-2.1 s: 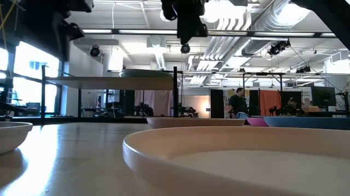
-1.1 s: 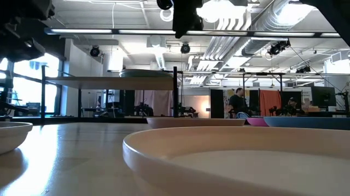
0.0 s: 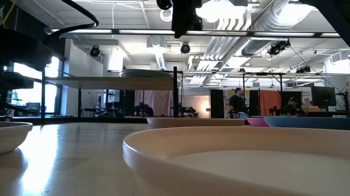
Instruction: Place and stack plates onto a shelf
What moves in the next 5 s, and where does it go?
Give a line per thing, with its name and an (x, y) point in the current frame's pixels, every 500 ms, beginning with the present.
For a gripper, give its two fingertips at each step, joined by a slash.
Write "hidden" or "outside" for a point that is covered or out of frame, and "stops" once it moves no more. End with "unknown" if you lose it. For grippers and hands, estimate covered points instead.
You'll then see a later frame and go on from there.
beige plate: (11, 137) (19, 113) (44, 89) (91, 66) (109, 53) (122, 46) (126, 44) (128, 40) (135, 41) (144, 44) (151, 51)
robot's left gripper: outside outside (49, 64)/(49, 64) (84, 48)/(84, 48) (94, 38)/(94, 38) (108, 32)/(108, 32) (108, 32)/(108, 32) (108, 37)/(111, 38) (109, 20)/(113, 20) (108, 19)/(112, 18) (106, 22)/(110, 23)
robot's right gripper: (174, 30)/(176, 35) (173, 30)/(175, 35) (158, 29)/(160, 34) (144, 28)/(146, 31) (142, 27)/(145, 29) (143, 28)/(146, 29) (145, 29)/(145, 29) (146, 30)/(146, 30) (154, 39)/(154, 39) (162, 45)/(162, 45) (167, 54)/(167, 54)

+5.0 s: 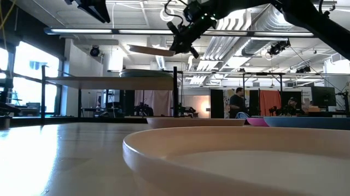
beige plate: (151, 51) (148, 59) (148, 62) (147, 66) (147, 68) (146, 67) (146, 68) (146, 68) (146, 67) (146, 69) (146, 70)
robot's right gripper: (167, 54)/(167, 54) (164, 63)/(164, 63) (161, 69)/(161, 69) (161, 69)/(161, 69) (161, 69)/(161, 69) (161, 69)/(161, 69) (161, 69)/(161, 69) (161, 69)/(161, 69) (161, 69)/(161, 69) (160, 67)/(162, 69) (161, 61)/(165, 64)

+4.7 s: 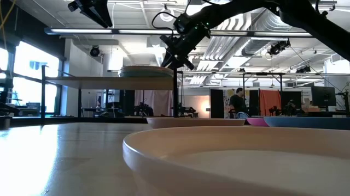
peach plate: (254, 162) (254, 162) (254, 162) (254, 162) (254, 162) (254, 162) (254, 162) (255, 161) (247, 157) (211, 131) (174, 86)
robot's right gripper: (160, 68)/(163, 71) (166, 55)/(169, 59) (179, 46)/(182, 52) (199, 55)/(199, 62) (231, 81)/(229, 88) (257, 119)/(252, 122) (255, 129)/(251, 130) (249, 144)/(245, 144) (246, 144)/(246, 144) (214, 99)/(214, 99) (181, 54)/(181, 54)

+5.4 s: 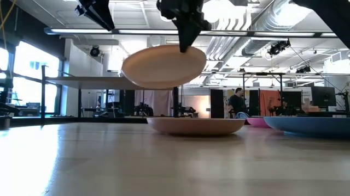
peach plate: (164, 66) (165, 61) (163, 55) (161, 50) (159, 47) (158, 45) (156, 43) (148, 38) (144, 50) (145, 62) (147, 67)
robot's left gripper: (111, 31)/(114, 29) (125, 22)/(127, 20) (135, 19)/(138, 17) (139, 35)/(142, 33) (139, 40)/(143, 38) (140, 41)/(140, 40) (139, 38)/(139, 38) (131, 38)/(131, 38) (123, 48)/(123, 48) (126, 63)/(126, 63) (128, 66)/(128, 65)
robot's right gripper: (183, 53)/(183, 53) (181, 54)/(181, 54) (179, 42)/(179, 42) (177, 41)/(177, 41) (175, 40)/(175, 40) (174, 39)/(174, 39) (173, 38)/(173, 39) (169, 30)/(173, 32) (176, 24)/(180, 27) stops

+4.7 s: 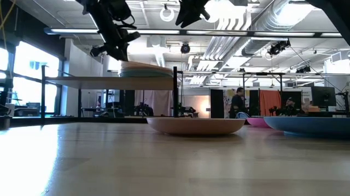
robot's left gripper: (127, 65)/(127, 65) (130, 65)/(131, 64) (124, 65)/(128, 64) (129, 54)/(133, 51) (131, 50)/(135, 46) (130, 59)/(133, 55) (129, 61)/(133, 57) (131, 43)/(134, 38) (115, 34)/(117, 28) (108, 39)/(109, 32) (105, 37)/(106, 31)
robot's right gripper: (176, 25)/(180, 27) (176, 25)/(180, 27) (177, 26)/(181, 29) (185, 33)/(189, 36) (187, 35)/(191, 37) (187, 35)/(191, 37) (188, 36)/(192, 38) (198, 41)/(201, 44) (211, 69)/(215, 71) (224, 102)/(230, 102) (234, 126)/(241, 125)

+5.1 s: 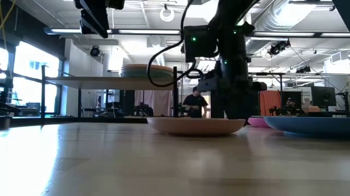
pale pink plate: (196, 126) (200, 127) (182, 104) (165, 81) (148, 58) (137, 51) (134, 50) (133, 51) (133, 53) (130, 53) (125, 62)
robot's left gripper: (106, 38)/(106, 32) (109, 45)/(111, 40) (110, 52)/(113, 48) (110, 52)/(113, 48) (110, 52)/(113, 48) (110, 52)/(113, 48) (112, 51)/(112, 50) (113, 51)/(113, 51) (113, 51)/(113, 51) (112, 52)/(112, 52) (106, 57)/(106, 57)
robot's right gripper: (233, 128)/(240, 127) (233, 128)/(233, 128) (206, 95)/(206, 95) (185, 56)/(185, 56) (180, 47)/(180, 47) (173, 42)/(173, 42) (170, 41)/(170, 41) (170, 40)/(170, 40) (170, 43)/(170, 43) (163, 39)/(170, 44) (163, 31)/(171, 37)

